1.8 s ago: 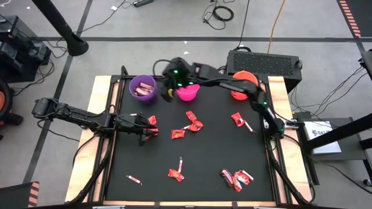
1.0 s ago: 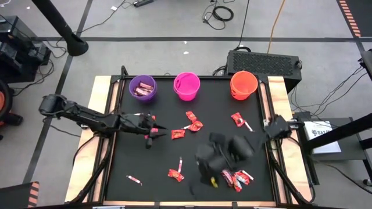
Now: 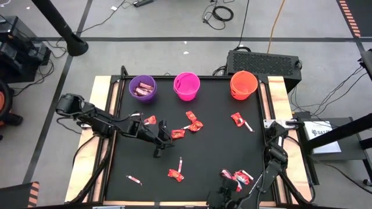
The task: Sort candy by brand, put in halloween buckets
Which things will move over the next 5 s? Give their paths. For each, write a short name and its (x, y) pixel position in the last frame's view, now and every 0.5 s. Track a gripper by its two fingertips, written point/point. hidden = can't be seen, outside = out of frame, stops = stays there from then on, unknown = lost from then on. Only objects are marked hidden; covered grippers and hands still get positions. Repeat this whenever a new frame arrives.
brown wrapped candy bar: (227, 177) (227, 177) hidden hidden hidden hidden hidden hidden hidden (161, 94) (151, 90)
left gripper: (174, 145)/(174, 141) (167, 147)/(167, 143) (167, 147)/(167, 143) (167, 147)/(167, 143) (167, 147)/(167, 143) (167, 147)/(167, 143) (167, 147)/(167, 144) (166, 148)/(166, 145) (162, 152)/(163, 148) stops
right gripper: (224, 186)/(220, 183) (224, 185)/(220, 182) (221, 182)/(219, 177) (223, 178)/(227, 173) (224, 179)/(229, 175) (225, 179)/(229, 176) (222, 176)/(226, 174) (212, 170)/(215, 167) (187, 146)/(188, 142) (161, 96)/(161, 92) (152, 93)/(151, 88)

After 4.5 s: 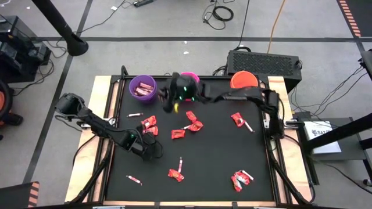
brown wrapped candy bar: (161, 94) (151, 90) (142, 87) stops
left gripper: (159, 153)/(160, 149) (159, 152)/(160, 148) (159, 151)/(160, 147) (160, 151)/(161, 147) (161, 151)/(162, 148) (163, 152)/(164, 148) (169, 154)/(171, 148) (175, 145)/(176, 138) (177, 137)/(179, 130) stops
right gripper: (161, 96)/(161, 92) (152, 93)/(151, 88) (142, 89)/(142, 84) (146, 88)/(144, 81) (166, 91)/(165, 85) (181, 113)/(180, 106) (201, 153)/(202, 147) (220, 177)/(223, 171) (228, 183)/(231, 178) stops

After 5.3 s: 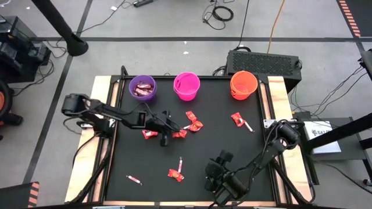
red wrapped candy: (180, 134) (180, 108) (183, 83) (185, 82) (186, 88) (187, 91) stops
red wrapped candy: (150, 132) (150, 132) (150, 132) (150, 132) (150, 132) (150, 132) hidden hidden hidden (183, 109) (184, 101)
left gripper: (178, 135)/(179, 131) (177, 109)/(178, 105) (181, 85)/(182, 81) (174, 100)/(176, 94) (163, 123)/(168, 117) (156, 137)/(161, 130) (154, 137)/(157, 131) (151, 136)/(154, 131) (163, 126)/(165, 121) (178, 114)/(180, 109) (184, 103)/(185, 98)
right gripper: (228, 183)/(232, 178) (223, 181)/(228, 176) stops

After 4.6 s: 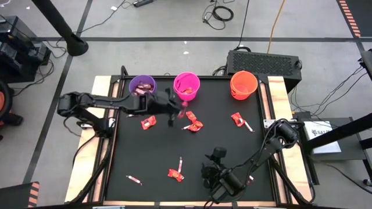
red wrapped candy: (183, 109) (184, 99) (185, 89) stops
red wrapped candy: (176, 175) (176, 175) (176, 175) (176, 175) (176, 175) (176, 175) (175, 175) (177, 161) (181, 137) (185, 113) (183, 78)
left gripper: (181, 111)/(183, 107) (184, 101)/(185, 96) (187, 91)/(188, 85) (171, 145)/(174, 138) (164, 177)/(170, 170) (170, 178)/(174, 171) (172, 176)/(174, 171) (174, 163)/(175, 159) (177, 141)/(177, 137) (181, 119)/(179, 115) (182, 82)/(181, 78)
right gripper: (221, 181)/(226, 176) (221, 181)/(225, 175) (220, 180)/(224, 175) (219, 181)/(223, 175) (218, 181)/(222, 175) (218, 181)/(222, 176) (217, 181)/(221, 176) (217, 180)/(221, 175) (216, 179)/(220, 174) (215, 178)/(219, 173) (209, 169)/(213, 164)

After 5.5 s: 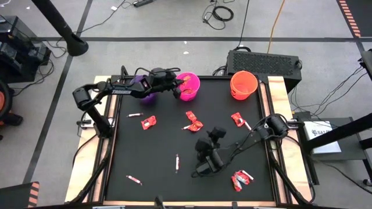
red wrapped candy: (185, 80) (186, 89) stops
red wrapped candy: (196, 126) (196, 126) (196, 126) (196, 126) (196, 126) (196, 126) (196, 126) (199, 113) (188, 88) (186, 88) (186, 90)
left gripper: (184, 83)/(183, 80) (182, 92)/(183, 84) (184, 108)/(186, 102) (190, 134)/(192, 127) (191, 131)/(190, 125) (193, 130)/(191, 125) (194, 129)/(192, 125) (196, 117)/(194, 113) (187, 91)/(186, 87) (184, 92)/(185, 83) (185, 93)/(188, 85)
right gripper: (210, 157)/(214, 152) (224, 172)/(228, 167) (229, 177)/(233, 171) (230, 178)/(234, 172) (230, 178)/(234, 172) (230, 178)/(234, 172) (230, 178)/(234, 172) (230, 178)/(234, 172) (226, 175)/(230, 170) (223, 174)/(227, 168) (222, 174)/(226, 168)

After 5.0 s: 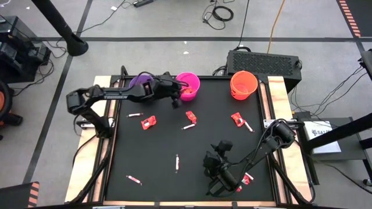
red wrapped candy: (242, 177) (242, 177) hidden (241, 176) (241, 176) (241, 175) (242, 174) (234, 172) (220, 175) (210, 173) (208, 170)
left gripper: (185, 93)/(188, 85) (171, 112)/(172, 106) (166, 140)/(168, 134) (168, 151)/(169, 146) (170, 154)/(171, 148) (170, 153)/(171, 147) (170, 153)/(171, 147) (171, 160)/(173, 153) (184, 172)/(190, 166) (200, 177)/(206, 172) (205, 176)/(208, 170)
right gripper: (222, 174)/(226, 168) (221, 175)/(226, 170) (227, 182)/(231, 177) (234, 181)/(238, 176) (238, 179)/(242, 175) (239, 179)/(244, 175) (241, 176)/(244, 174) (234, 176)/(237, 173) (222, 179)/(224, 176) (213, 177)/(214, 173) (210, 174)/(212, 170)

